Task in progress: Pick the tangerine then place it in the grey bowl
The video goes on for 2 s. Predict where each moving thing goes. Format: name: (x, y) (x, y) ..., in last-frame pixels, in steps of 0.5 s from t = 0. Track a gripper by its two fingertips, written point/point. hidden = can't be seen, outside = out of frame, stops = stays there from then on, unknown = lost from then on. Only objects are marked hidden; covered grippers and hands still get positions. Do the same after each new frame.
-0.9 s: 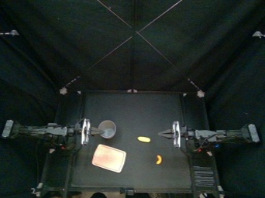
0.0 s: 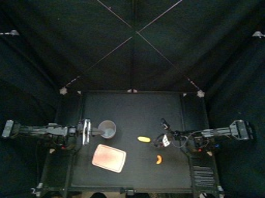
right gripper: (154, 143)/(157, 146) (161, 153)/(163, 155) (162, 150)/(163, 155) (159, 153)/(161, 159) (157, 156)/(158, 162)

